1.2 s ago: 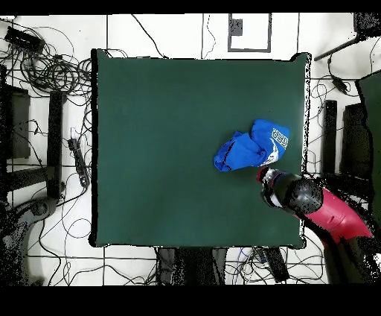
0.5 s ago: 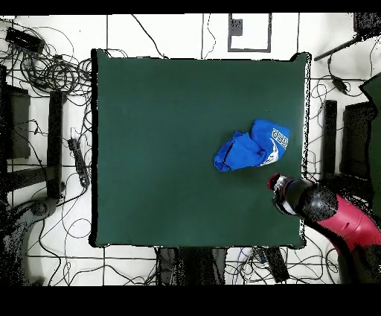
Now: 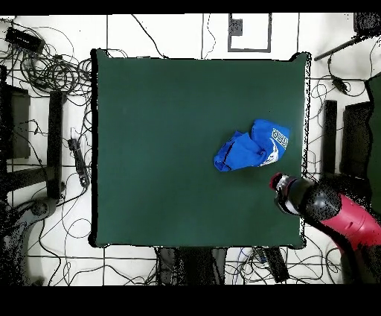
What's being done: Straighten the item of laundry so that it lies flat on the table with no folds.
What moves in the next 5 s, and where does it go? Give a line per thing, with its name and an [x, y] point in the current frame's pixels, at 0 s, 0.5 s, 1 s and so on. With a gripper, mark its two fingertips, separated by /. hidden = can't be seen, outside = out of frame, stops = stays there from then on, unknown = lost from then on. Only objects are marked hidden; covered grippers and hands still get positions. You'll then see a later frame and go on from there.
blue printed T-shirt: [252, 147] [252, 147] [252, 147] [252, 147] [252, 147] [252, 147] [252, 145] [255, 141] [266, 133] [278, 129] [282, 129]
gripper: [277, 180]/[287, 187] [276, 179]/[286, 185] [268, 175]/[279, 181] [259, 170]/[270, 176] [251, 172]/[261, 178] [240, 169]/[250, 174] [232, 161]/[241, 166] [239, 144]/[249, 149] [262, 132]/[272, 138] [281, 129]/[290, 135] [285, 132]/[286, 133]

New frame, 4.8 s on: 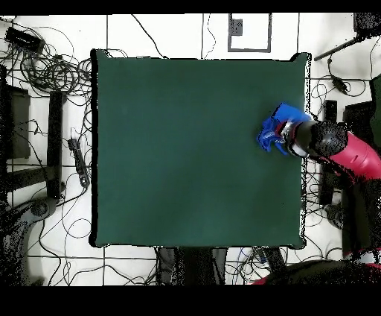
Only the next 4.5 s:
blue printed T-shirt: [282, 129] [283, 129] [282, 132] [276, 139] [262, 142] [245, 150] [226, 162] [217, 171] [220, 172] [224, 170]
gripper: [281, 129]/[289, 134] [285, 132]/[285, 132] [284, 134]/[284, 134] [279, 144]/[279, 144] [260, 147]/[260, 147] [239, 155]/[239, 155] [219, 170]/[219, 170] [209, 180]/[209, 180] [215, 183]/[215, 183] [225, 178]/[225, 178]

